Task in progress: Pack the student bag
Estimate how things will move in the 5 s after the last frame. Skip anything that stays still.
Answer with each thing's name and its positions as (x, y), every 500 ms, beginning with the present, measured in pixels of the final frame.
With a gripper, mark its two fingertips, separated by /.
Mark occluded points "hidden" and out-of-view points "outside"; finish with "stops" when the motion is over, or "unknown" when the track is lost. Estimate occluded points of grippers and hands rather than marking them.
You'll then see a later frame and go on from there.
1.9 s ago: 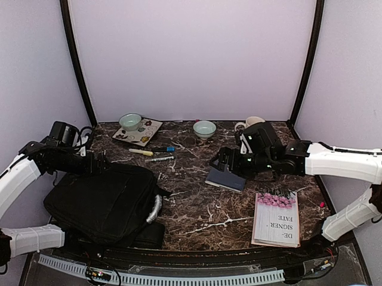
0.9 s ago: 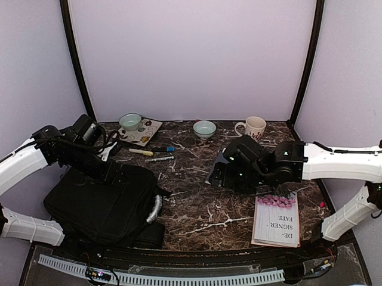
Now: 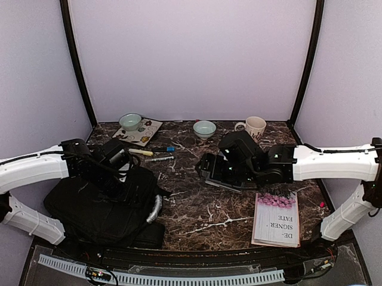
black backpack: (106, 204) (113, 201) (132, 192) (135, 188) (133, 194) (130, 198) (127, 199) (127, 197) (127, 198) (135, 192) (145, 185)
robot's left gripper: (125, 204)/(140, 206) (139, 197)/(140, 197) (153, 173)/(154, 173) (150, 171)/(150, 171) (144, 180)/(144, 180) (131, 193)/(131, 193) (134, 193)/(135, 193) (136, 189)/(136, 190) (138, 189)/(138, 190) (145, 184)/(152, 190) (125, 136)/(135, 154)
robot's right gripper: (197, 167)/(221, 173) (203, 171)/(227, 175) (195, 163)/(217, 166) (192, 163)/(214, 165) (207, 159)/(229, 155) (201, 186)/(218, 172) (181, 167)/(195, 160) (175, 147)/(182, 149) (171, 160)/(175, 162) (170, 152)/(170, 152) (192, 152)/(192, 152)

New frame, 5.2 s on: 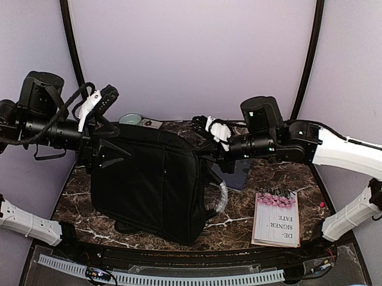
black backpack: (149, 182) (149, 187) (148, 192) (146, 194) (142, 193) (142, 186) (144, 180) (158, 183) (161, 184) stops
robot's left gripper: (121, 133)/(130, 158) (132, 128)/(137, 163) (138, 144)/(139, 179) (149, 136)/(149, 173) (148, 154)/(144, 180) (146, 159)/(145, 161) (153, 141)/(154, 143) (176, 163)/(176, 165) (179, 167)/(180, 169) stops
robot's right gripper: (194, 154)/(195, 153) (188, 165)/(188, 164) (196, 179)/(196, 178) (194, 180)/(194, 179) (192, 179)/(192, 178) (197, 172)/(208, 142) (234, 84)/(254, 86) (228, 118)/(242, 130) (214, 142)/(224, 159) (205, 152)/(214, 169) (203, 152)/(210, 167)

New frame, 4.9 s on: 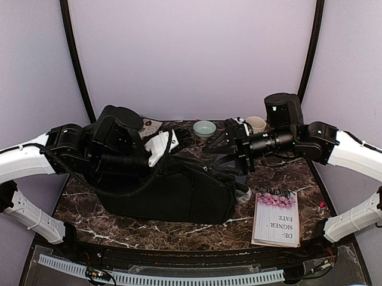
black backpack: (161, 185) (163, 185) (164, 185) (164, 184) (165, 183) (167, 183) (169, 183) (172, 184) (174, 185) stops
robot's left gripper: (180, 168)/(180, 170) (181, 167)/(182, 169) (183, 166)/(184, 167) (183, 165)/(184, 167) (186, 162)/(186, 164) (187, 160)/(188, 162) (189, 161)/(189, 162) (193, 163)/(194, 165) (195, 163)/(196, 164) stops
robot's right gripper: (203, 152)/(211, 168) (204, 151)/(211, 164) (208, 146)/(214, 158) (210, 153)/(215, 163) (211, 155)/(215, 162) (211, 159)/(218, 166) (215, 149)/(222, 156) (223, 149)/(227, 158) (222, 153)/(225, 161) (223, 157)/(225, 161) (223, 160)/(223, 160)

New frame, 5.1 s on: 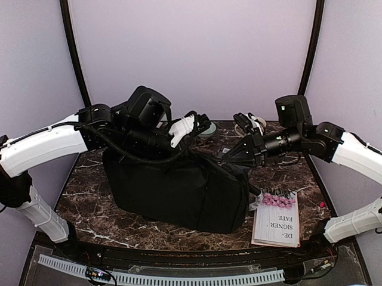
black backpack: (177, 188) (174, 189) (172, 191) (168, 194) (162, 199) (159, 204) (155, 206) (151, 207) (152, 208) (154, 211) (154, 213)
robot's left gripper: (196, 160)/(197, 162) (199, 155)/(200, 156) (183, 157)/(184, 158) (177, 159)/(178, 160) (173, 162)/(174, 163) (169, 166)/(170, 167) (164, 164)/(165, 167) (157, 164)/(161, 171) (153, 160)/(161, 177) (166, 167)/(171, 178) (165, 170)/(165, 171)
robot's right gripper: (223, 160)/(223, 160) (230, 148)/(230, 148) (230, 145)/(230, 145) (229, 153)/(229, 153) (236, 166)/(236, 166) (235, 173)/(236, 173) (230, 170)/(230, 170) (225, 170)/(225, 170) stops

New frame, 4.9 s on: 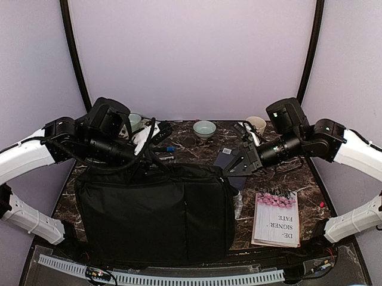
black backpack: (155, 214) (149, 212) (146, 209) (146, 209) (147, 205) (150, 195) (152, 186) (152, 186) (155, 186) (159, 184) (156, 182)
robot's left gripper: (168, 171)/(168, 172) (155, 166)/(156, 167) (145, 162)/(146, 163) (144, 160)/(145, 161) (145, 159)/(146, 160) (145, 157)/(146, 158) (141, 143)/(142, 144) (146, 143)/(146, 144) (152, 143)/(153, 144) (156, 142)/(156, 142) (174, 132)/(174, 133)
robot's right gripper: (224, 174)/(224, 174) (224, 171)/(224, 171) (224, 173)/(224, 173) (225, 176)/(225, 176) (231, 184)/(231, 184) (230, 187)/(231, 187) (235, 192)/(251, 194) (251, 154)/(264, 153) (240, 156)/(250, 157) (231, 166)/(241, 163) (237, 148)/(249, 135)

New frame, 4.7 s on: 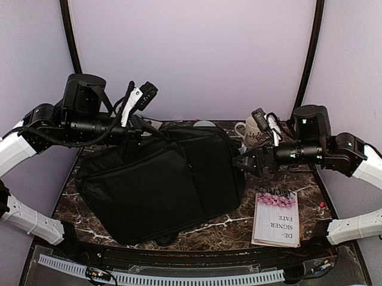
black backpack: (161, 183) (152, 181) (143, 179) (142, 179) (143, 180) (141, 181) (139, 182) (133, 178) (129, 159) (134, 152) (145, 183)
robot's left gripper: (162, 136)/(163, 137) (171, 128)/(172, 130) (160, 132)/(161, 133) (164, 133)/(164, 134) (163, 134)/(163, 136) (163, 133)/(163, 134) (154, 127)/(155, 128) (139, 119)/(140, 120) (122, 96)/(123, 97) (123, 92)/(123, 92) (139, 134)/(140, 135)
robot's right gripper: (233, 162)/(246, 154) (240, 162)/(251, 146) (240, 187)/(247, 172) (228, 184)/(233, 174) (227, 182)/(228, 179) (227, 182)/(228, 182) (228, 184)/(228, 184) (224, 186)/(224, 185) (228, 214)/(228, 213) (231, 208)/(236, 197) (237, 175)/(243, 157)

